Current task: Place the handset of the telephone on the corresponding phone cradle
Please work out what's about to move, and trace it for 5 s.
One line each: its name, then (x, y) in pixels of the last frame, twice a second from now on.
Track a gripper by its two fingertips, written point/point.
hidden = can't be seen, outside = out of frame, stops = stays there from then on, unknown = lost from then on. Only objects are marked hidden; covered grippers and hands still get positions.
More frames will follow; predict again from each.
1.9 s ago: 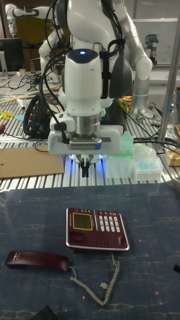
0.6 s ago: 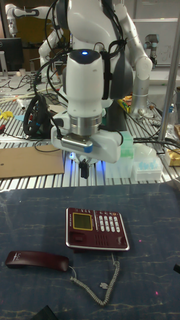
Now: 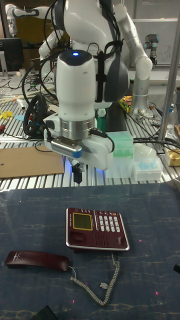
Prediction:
robot gripper: (76, 182)/(79, 183) (72, 184)/(75, 186) (70, 186)/(73, 187) (70, 186)/(73, 187) (71, 186)/(73, 188) (68, 190)/(71, 191) (62, 198)/(64, 200) (54, 207)/(55, 209) (46, 216)/(47, 218) (39, 224)/(40, 226) (35, 231)/(36, 233)

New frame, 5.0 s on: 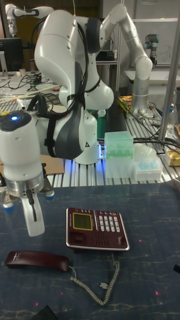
robot gripper: (35, 231)/(36, 233) (36, 235)/(36, 237) (36, 237)/(36, 239) (35, 238)/(35, 241) (34, 240)/(34, 242) (33, 243)/(33, 245) (32, 246)/(31, 248) (32, 250)/(32, 252) (32, 255)/(32, 257) (33, 254)/(32, 261) (33, 249)/(31, 265)

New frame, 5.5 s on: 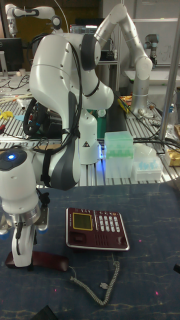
maroon telephone handset: (37, 261) (37, 261) (37, 261) (37, 261) (37, 261) (37, 261) (37, 262) (37, 262) (36, 258) (36, 255) (40, 250)
robot gripper: (34, 244)/(30, 270) (35, 245)/(31, 272) (36, 247)/(32, 275) (37, 249)/(33, 276) (37, 248)/(33, 276) (36, 250)/(33, 274) (36, 255)/(33, 270) (36, 255)/(33, 270) (35, 252)/(33, 267) (35, 248)/(32, 263) (38, 243)/(36, 258)

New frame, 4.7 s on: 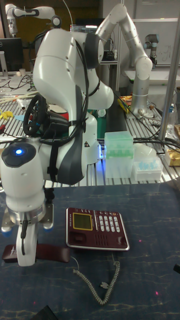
maroon telephone handset: (36, 253) (43, 246) (53, 237) (55, 236) (57, 236) (59, 234) (63, 232) (68, 229) (77, 226) (86, 224) (90, 224)
robot gripper: (35, 247)/(32, 262) (42, 239)/(40, 254) (51, 230)/(50, 244) (53, 230)/(52, 243) (55, 229)/(56, 242) (57, 227)/(59, 241) (61, 225)/(62, 238) (66, 222)/(67, 235) (75, 220)/(76, 233) (83, 217)/(86, 230) (88, 218)/(90, 231)

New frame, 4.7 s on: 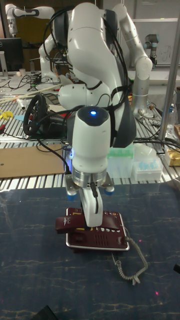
maroon telephone handset: (88, 223) (92, 225) (96, 227) (98, 229) (98, 230) (99, 231) (99, 232) (99, 234) (99, 235) (99, 236) (99, 237)
robot gripper: (85, 217)/(87, 230) (90, 219)/(92, 231) (93, 221)/(96, 233) (95, 222)/(98, 235) (96, 223)/(98, 236) (96, 225)/(98, 237) (96, 225)/(99, 238) (97, 225)/(99, 238) (97, 226)/(100, 239) (95, 222)/(101, 240) (94, 219)/(102, 241)

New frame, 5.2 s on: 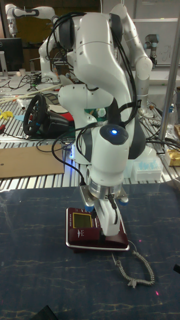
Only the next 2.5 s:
robot gripper: (94, 218)/(102, 241) (89, 212)/(102, 235) (83, 208)/(101, 228) (78, 204)/(100, 221) (72, 201)/(98, 214) (68, 198)/(97, 208)

